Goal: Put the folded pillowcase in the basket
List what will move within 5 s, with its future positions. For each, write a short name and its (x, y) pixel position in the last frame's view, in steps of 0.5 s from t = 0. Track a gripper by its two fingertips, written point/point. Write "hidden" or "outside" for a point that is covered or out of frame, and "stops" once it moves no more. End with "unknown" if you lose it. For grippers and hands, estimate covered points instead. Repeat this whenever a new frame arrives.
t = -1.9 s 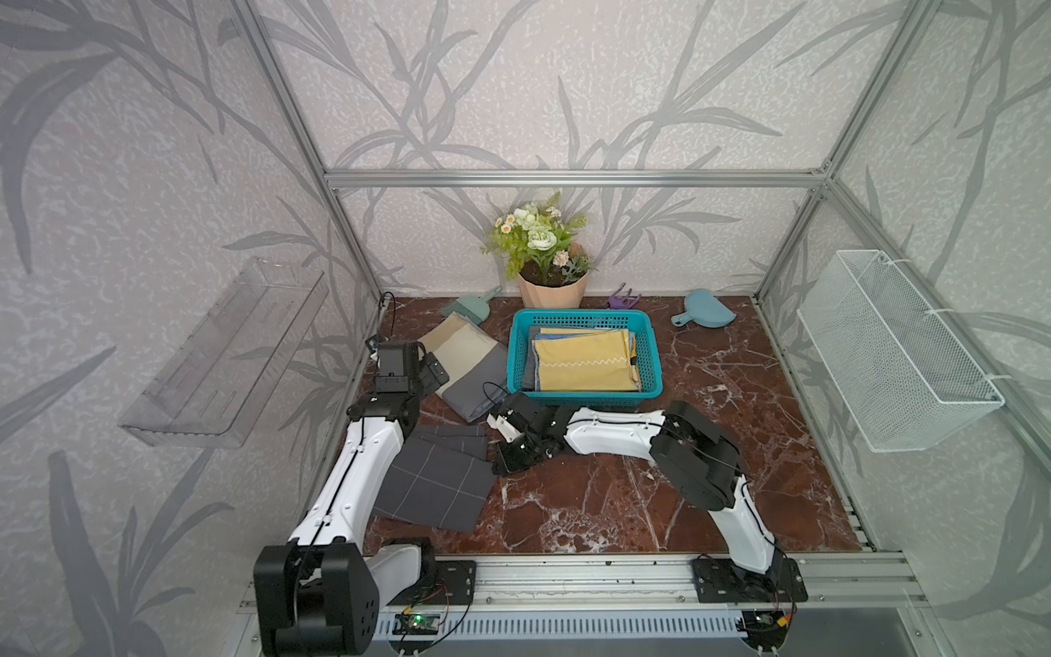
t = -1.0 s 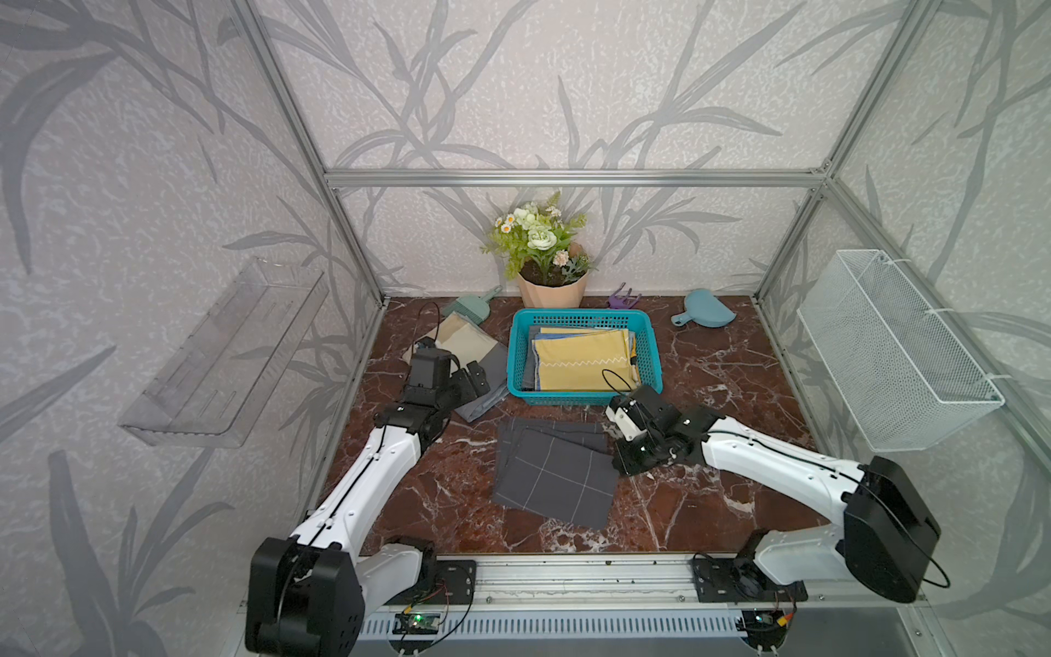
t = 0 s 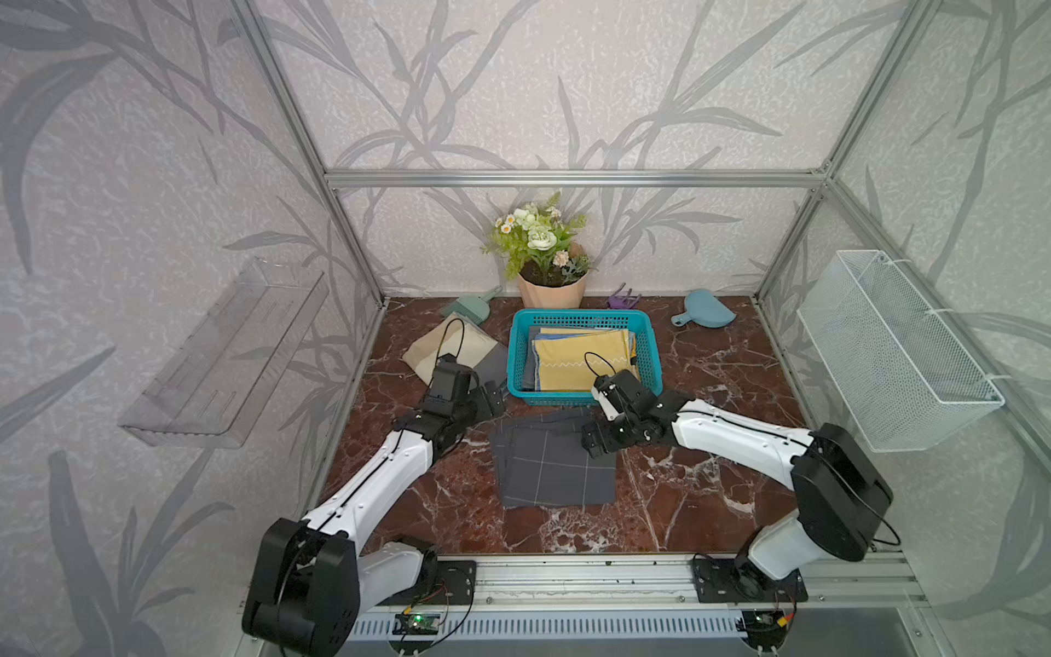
dark grey checked pillowcase: (555, 460) (555, 460) (553, 461) (554, 454) (559, 440) (576, 386) (586, 352) stops
robot's left gripper: (463, 408)/(500, 393) (495, 468)/(531, 458) (507, 468)/(527, 462) (514, 467)/(516, 467) (528, 434)/(530, 433) (544, 382)/(546, 382) (548, 343)/(550, 342) (548, 350)/(550, 349) (531, 345)/(560, 340) (559, 314)/(560, 314) (547, 349)/(548, 348)
robot's right gripper: (582, 443)/(617, 432) (586, 460)/(619, 458) (571, 462)/(585, 463) (581, 466)/(583, 466) (586, 438)/(588, 437) (602, 385)/(605, 384) (615, 347)/(617, 347) (610, 353)/(612, 353) (610, 342)/(638, 341) (621, 326)/(621, 326) (612, 356)/(612, 356)

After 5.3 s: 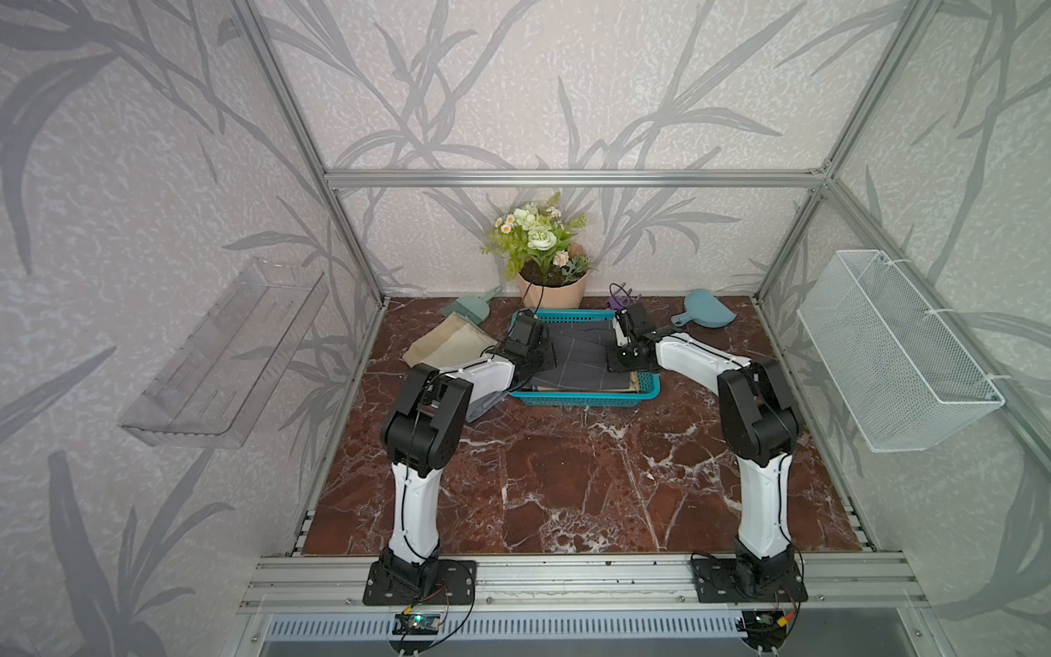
dark grey checked pillowcase: (580, 356) (578, 356) (577, 356) (575, 356) (568, 360) (563, 371) (562, 373) (558, 363) (555, 352) stops
beige and grey striped pillowcase: (465, 365) (465, 365) (465, 365) (465, 365) (453, 379) (438, 405) (435, 411) (433, 410) (431, 413) (435, 424) (435, 425)
teal plastic basket: (581, 356) (581, 356) (581, 356) (581, 356) (577, 360) (569, 369) (567, 371) (563, 363) (560, 354) stops
robot's left gripper: (544, 354)/(545, 354) (517, 335)/(549, 328) (422, 387)/(452, 361) (436, 398)/(455, 381) (437, 406)/(438, 405) (425, 448)/(426, 447) (425, 447)/(426, 446) (426, 446)/(427, 445) (422, 446)/(423, 445) (428, 463)/(445, 446) (415, 450)/(448, 418)
robot's right gripper: (612, 360)/(612, 360) (598, 334)/(628, 332) (588, 362)/(623, 355) (596, 388)/(632, 381) (591, 398)/(627, 391) (572, 414)/(579, 411) (537, 456)/(537, 456) (528, 433)/(529, 432) (538, 408)/(539, 408) (521, 427)/(550, 414) (484, 437)/(515, 435)

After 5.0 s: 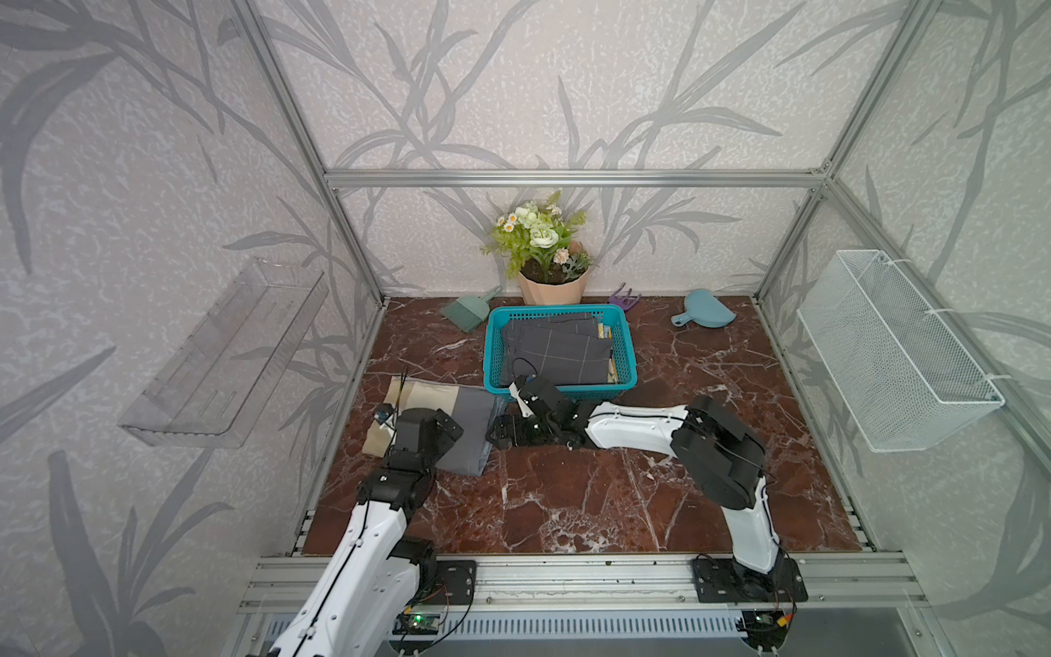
beige and grey striped pillowcase: (435, 425) (438, 427) (452, 440) (465, 454) (525, 454) (568, 452) (568, 452) (568, 453) (567, 453) (571, 433) (573, 389)
robot's left gripper: (416, 450)/(448, 419) (412, 395)/(449, 369) (403, 395)/(441, 369) (402, 389)/(440, 363) (417, 391)/(453, 367) (466, 418)/(501, 402) (503, 439)/(533, 430) (512, 453)/(542, 446) (523, 454)/(525, 454) (532, 434)/(533, 434) (541, 379)/(543, 379)
robot's right gripper: (484, 437)/(516, 435) (467, 447)/(492, 448) (474, 455)/(474, 455) (501, 477)/(501, 477) (591, 455)/(591, 455) (624, 455)/(653, 464) (616, 451)/(648, 461) (596, 447)/(621, 454) (611, 461)/(613, 461) (615, 442)/(617, 442) (606, 388)/(608, 388)

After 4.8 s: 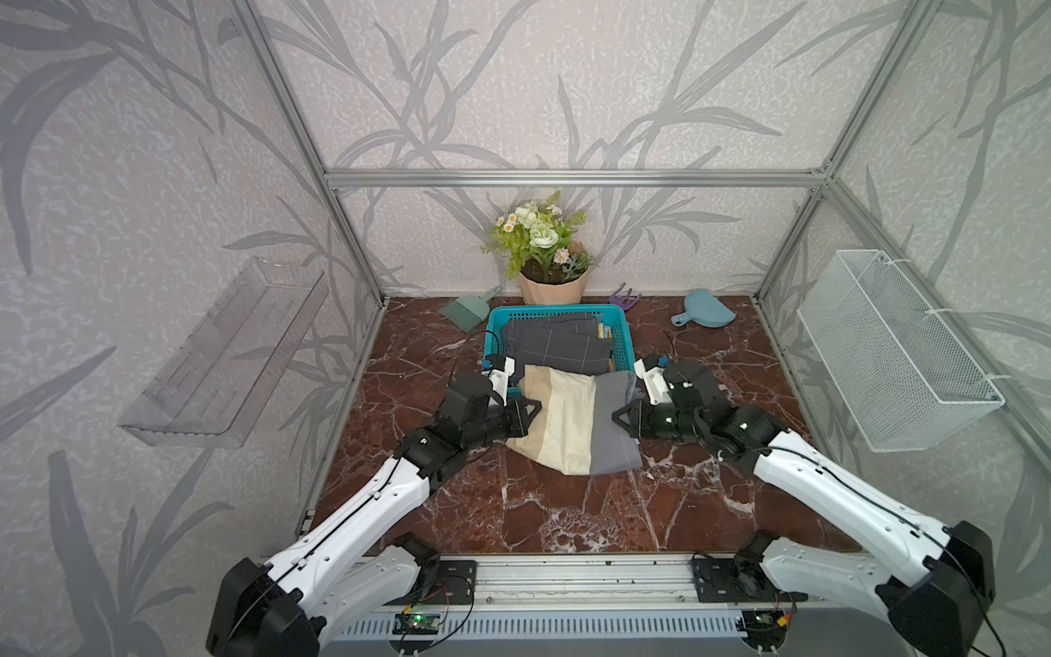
beige and grey striped pillowcase: (573, 420) (571, 349) stops
robot's left gripper: (538, 406)/(539, 406) (538, 334)/(539, 334) (525, 334)/(526, 334) (509, 346)/(529, 341) (524, 301)/(525, 301) (540, 333)/(541, 333) (528, 344)/(530, 344) (475, 298)/(514, 289) (420, 351)/(464, 341) (400, 374)/(442, 362) (403, 388)/(445, 377)
robot's right gripper: (613, 418)/(614, 418) (610, 346)/(612, 346) (606, 339)/(607, 339) (597, 340)/(617, 343) (609, 308)/(616, 309) (596, 335)/(596, 335) (596, 344)/(599, 344) (607, 316)/(643, 314) (691, 360)/(732, 369) (701, 387)/(743, 394) (698, 382)/(739, 388)

